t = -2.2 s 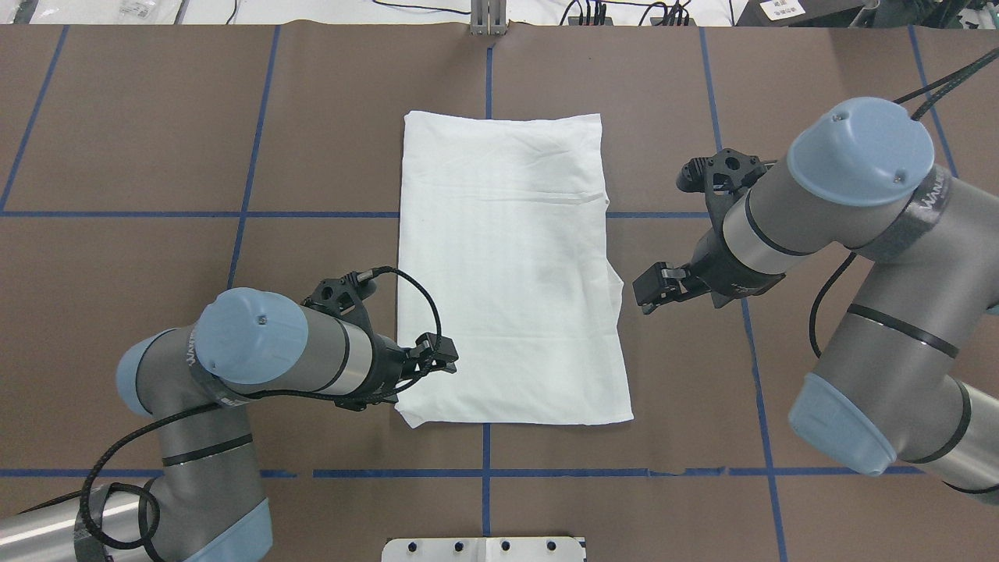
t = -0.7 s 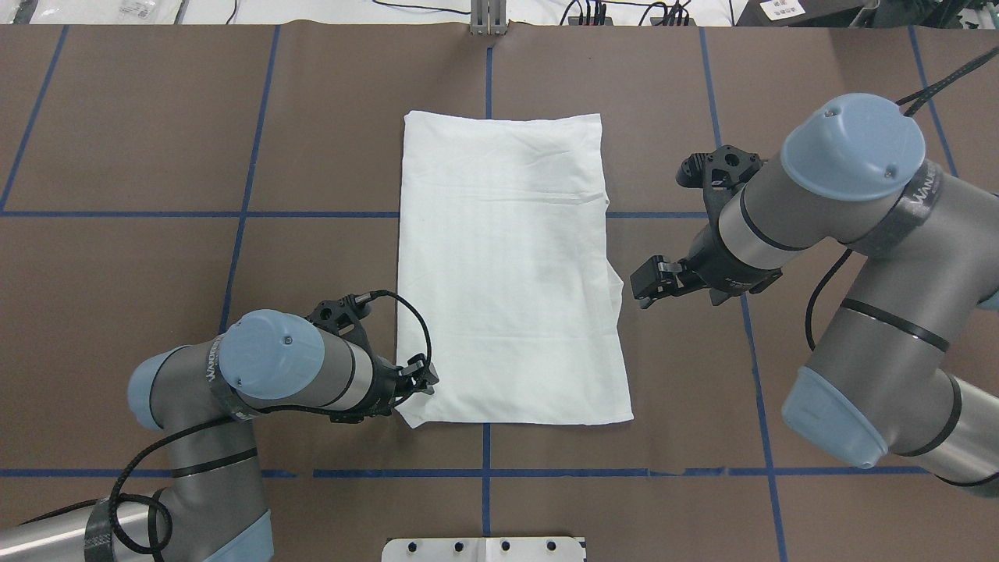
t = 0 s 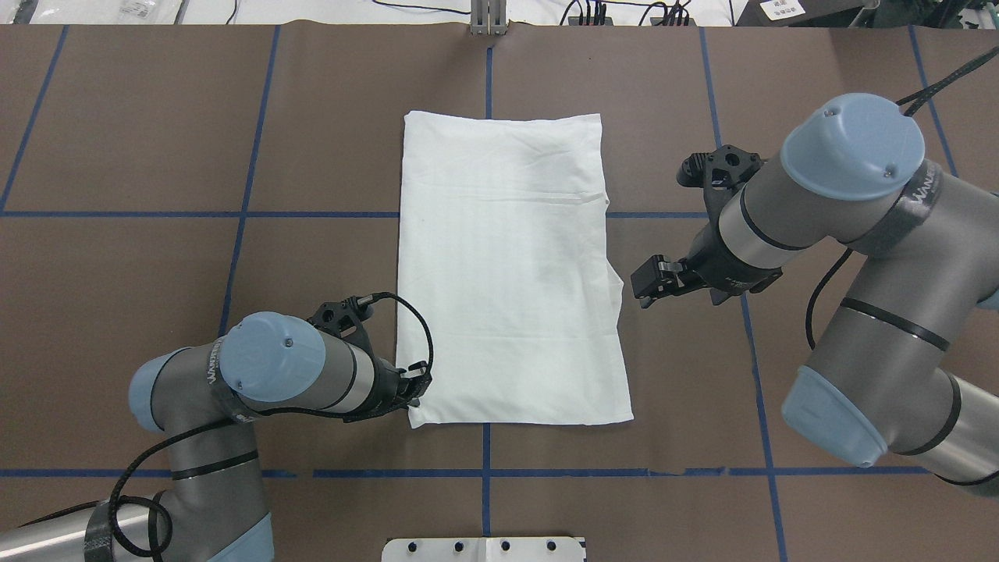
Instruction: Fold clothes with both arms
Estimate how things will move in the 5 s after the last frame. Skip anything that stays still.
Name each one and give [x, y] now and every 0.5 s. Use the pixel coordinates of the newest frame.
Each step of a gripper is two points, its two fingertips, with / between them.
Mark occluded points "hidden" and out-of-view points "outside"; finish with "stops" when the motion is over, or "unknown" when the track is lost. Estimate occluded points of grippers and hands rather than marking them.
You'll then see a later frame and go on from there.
robot's right gripper: [644, 302]/[709, 298] [641, 304]/[707, 305] [600, 351]/[665, 366] [584, 385]/[644, 411] [580, 383]/[637, 409] [573, 384]/[629, 410] [571, 389]/[626, 414] [572, 401]/[628, 426] [572, 403]/[627, 427] [573, 405]/[621, 426] [581, 407]/[607, 419]

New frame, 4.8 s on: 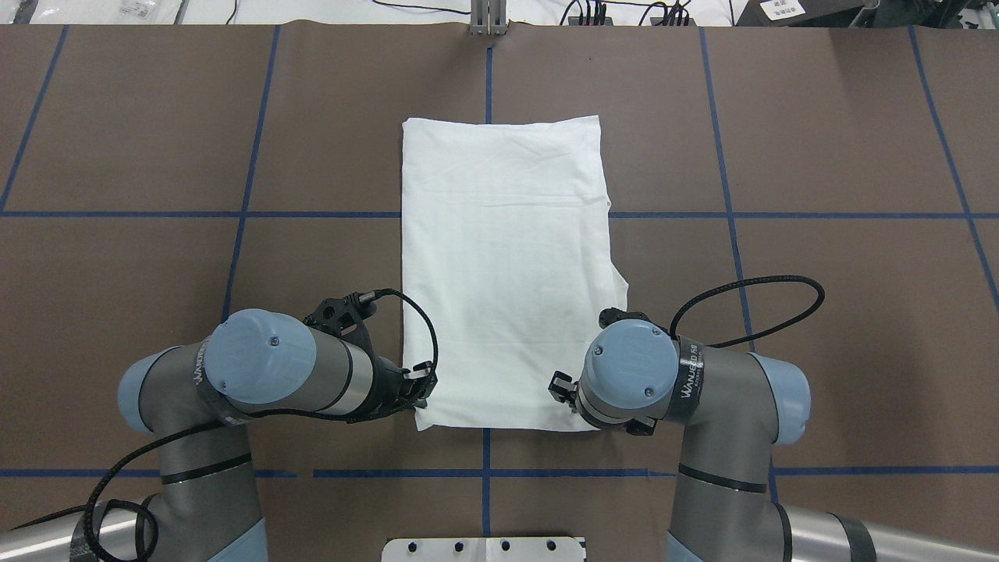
white cloth garment: [510, 276] [512, 279] [511, 279] [510, 279] [498, 335] [483, 392] [479, 355] [479, 316] [474, 305] [471, 300] [468, 296]
robot's left gripper: [421, 401]/[423, 400] [421, 401]/[424, 400] [425, 400]/[428, 399] [428, 401]/[431, 400] [408, 457]/[411, 456] [397, 529]/[400, 528] [387, 429]/[390, 428] [379, 298]/[381, 296] [369, 259]/[371, 257] [367, 248]/[369, 246] [361, 241]/[363, 239]
robot's right gripper: [576, 406]/[614, 422] [584, 406]/[601, 413] [584, 396]/[586, 398] [578, 395]/[580, 396] [586, 449]/[589, 450] [583, 494]/[586, 496] [562, 384]/[565, 385] [534, 265]/[536, 266] [523, 228]/[525, 230] [524, 226]/[526, 227] [528, 220]/[530, 222]

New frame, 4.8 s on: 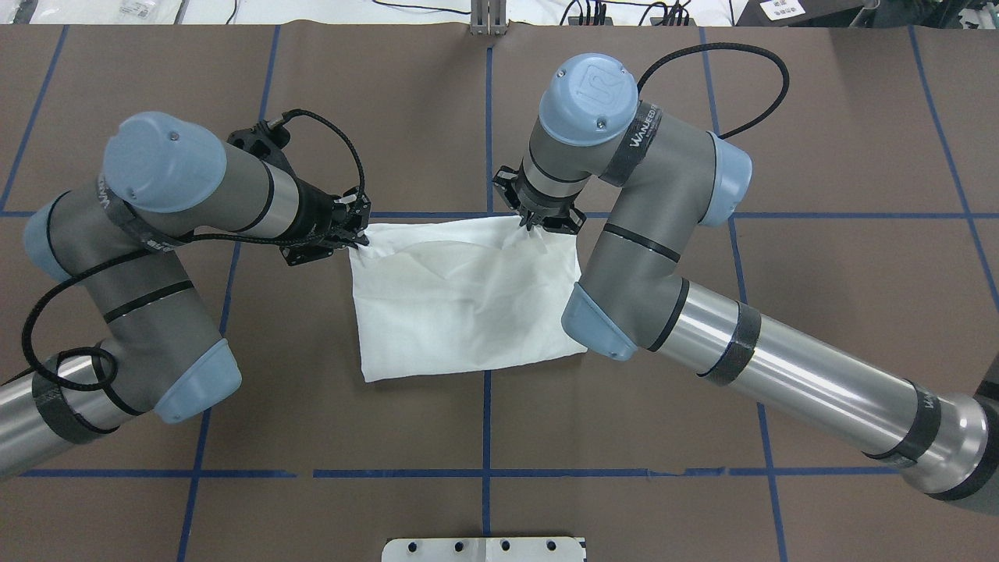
robot's left gripper: [362, 241]/[364, 239] [364, 239]/[366, 237] [360, 240]/[371, 231] [324, 233]/[368, 196] [268, 205]/[320, 173] [76, 157]/[138, 148] outside outside outside outside outside
robot's right gripper: [526, 223]/[528, 224] [530, 218]/[532, 219] [519, 209]/[546, 225] [519, 196]/[570, 228] [584, 166]/[638, 191] [749, 123]/[808, 131] [951, 144]/outside outside outside outside outside

